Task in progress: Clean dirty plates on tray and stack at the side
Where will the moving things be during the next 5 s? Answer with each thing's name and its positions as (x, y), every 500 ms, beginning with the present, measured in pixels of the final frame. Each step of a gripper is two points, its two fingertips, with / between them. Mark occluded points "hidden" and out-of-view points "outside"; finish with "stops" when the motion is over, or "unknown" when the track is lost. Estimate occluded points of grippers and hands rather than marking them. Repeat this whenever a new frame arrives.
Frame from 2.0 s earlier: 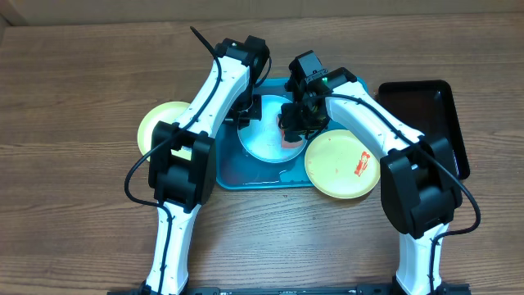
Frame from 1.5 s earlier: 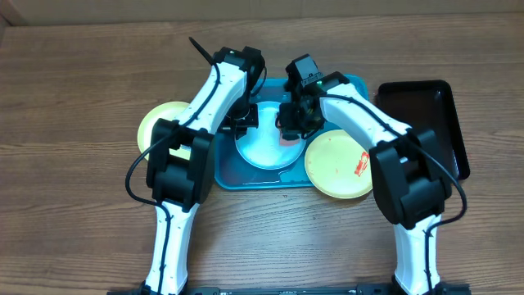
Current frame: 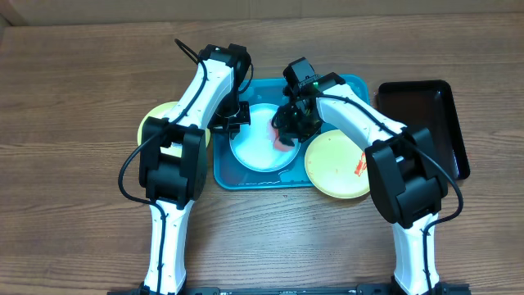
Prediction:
pink sponge: (282, 138) (250, 148) (278, 117) (271, 131) (264, 145) (267, 135) (266, 131) (274, 134) (289, 132) (270, 144) (255, 140)
robot's right gripper: (283, 140)/(283, 140) (250, 147)/(250, 147) (283, 116)/(283, 116) (267, 122)/(267, 122) (272, 147)/(272, 147) (278, 116)/(278, 116) (262, 135)/(262, 135) (263, 131)/(263, 131) (293, 130)/(294, 130) (267, 148)/(267, 148) (252, 136)/(253, 136)

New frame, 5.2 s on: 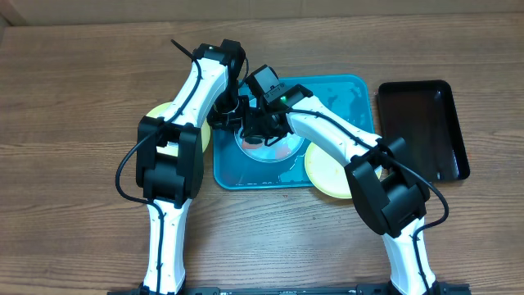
light blue plate: (269, 129) (271, 128) (273, 128) (271, 128) (256, 118) (244, 106) (237, 89) (232, 82) (228, 97) (227, 87) (227, 77)
pink sponge: (253, 137) (265, 126) (282, 129) (288, 132) (332, 97) (370, 78) (388, 81) stops
robot's left gripper: (237, 133)/(237, 133) (239, 134)/(239, 134) (240, 134)/(240, 134) (242, 131)/(242, 131) (233, 118)/(233, 118) (208, 97)/(208, 97) (223, 81)/(223, 81) (213, 75)/(213, 75) (206, 93)/(206, 93) (204, 94)/(205, 94) (220, 71)/(220, 71)
robot's right gripper: (252, 134)/(252, 134) (274, 118)/(274, 118) (289, 131)/(289, 131) (270, 140)/(270, 140) (314, 102)/(314, 102) (387, 82)/(387, 82) (389, 84)/(389, 84) stops

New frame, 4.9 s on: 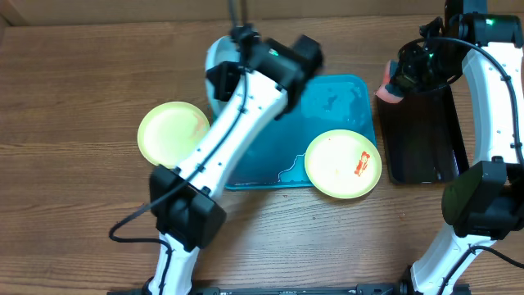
light blue plate: (227, 75) (226, 87) (226, 100) (224, 110) (214, 119) (203, 128) (178, 135) (169, 137) (172, 135) stops
robot's left gripper: (211, 75)/(211, 75) (230, 63)/(230, 63) (223, 80)/(223, 80) (190, 103)/(190, 103) (179, 120)/(179, 119) (174, 152)/(174, 152) (156, 154)/(156, 154) (148, 159)/(148, 159) (146, 163)/(156, 150) (198, 124)/(212, 118) (272, 137)/(287, 135)

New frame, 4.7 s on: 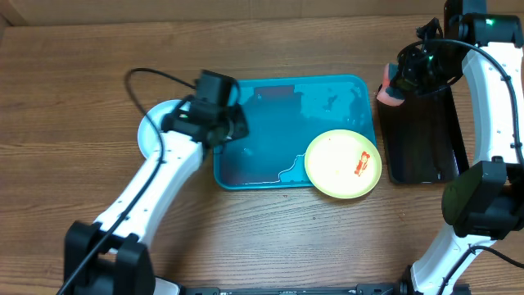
yellow plate with red smear: (343, 164) (343, 164) (342, 166) (341, 168) (326, 157) (307, 140) (299, 133) stops
pink sponge: (391, 86) (391, 86) (391, 87) (391, 88) (385, 90) (361, 96) (329, 109) (315, 125) (321, 128) (310, 136) (293, 134)
robot's left gripper: (234, 127)/(247, 124) (286, 138)/(303, 137) (292, 148)/(307, 148) (302, 158)/(311, 159) (303, 156)/(303, 156) (267, 141)/(267, 141) (261, 132)/(261, 132) (266, 133)/(267, 133) (266, 137)/(267, 137) stops
robot's right gripper: (390, 89)/(391, 89) (390, 89)/(390, 89) (392, 90)/(392, 90) (392, 91)/(392, 91) (391, 92)/(391, 92) (354, 95)/(354, 95) (320, 106)/(320, 106) (312, 125)/(313, 125) (322, 128)/(322, 128) (315, 135)/(315, 135) (297, 127)/(297, 127)

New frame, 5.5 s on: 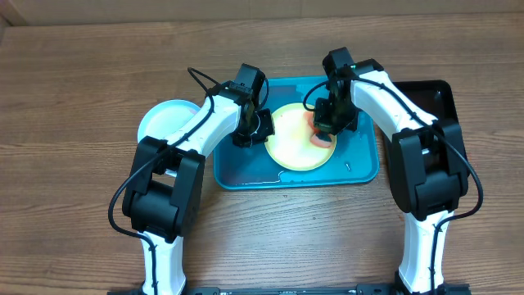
pink sponge: (319, 134) (289, 144) (282, 131) (294, 134) (307, 136) (291, 153) (318, 135) (307, 130) (296, 125) (325, 137) (285, 144)
robot's right gripper: (324, 136)/(324, 136) (287, 141)/(287, 141) (285, 129)/(285, 129) (321, 127)/(322, 127) (306, 137)/(306, 137) (294, 156)/(294, 156) (320, 134)/(320, 134) (293, 131)/(293, 131) (297, 124)/(297, 124) (328, 140)/(328, 140) (284, 142)/(284, 142)

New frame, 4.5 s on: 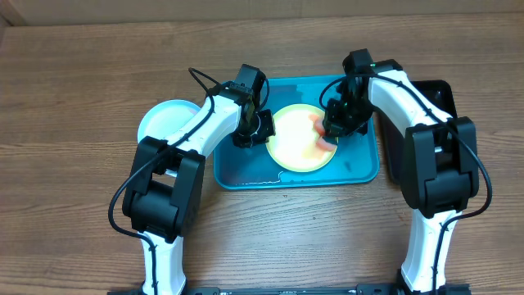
yellow plate with red smear: (301, 138) (301, 138) (301, 136) (302, 141) (302, 141) (301, 138) (302, 132) (300, 131) (300, 132) (291, 125) (279, 115)
pink sponge: (325, 137) (285, 144) (306, 124) (321, 142) (299, 152) (297, 153) (314, 133) (303, 123) (321, 118) (346, 110) (373, 101)
robot's left gripper: (266, 140)/(266, 140) (266, 140)/(266, 140) (266, 140)/(266, 140) (267, 139)/(267, 139) (266, 140)/(266, 139) (266, 140)/(266, 140) (267, 139)/(267, 139) (266, 140)/(266, 139) (266, 138)/(266, 138) (256, 131)/(256, 131) (248, 109)/(248, 109)
robot's right gripper: (328, 140)/(328, 140) (284, 142)/(284, 142) (315, 124)/(315, 124) (329, 146)/(329, 146) (286, 149)/(286, 150) (301, 157)/(301, 157) (322, 124)/(322, 124) (295, 129)/(295, 129) (317, 126)/(317, 126) (372, 93)/(372, 93) (386, 94)/(386, 94)

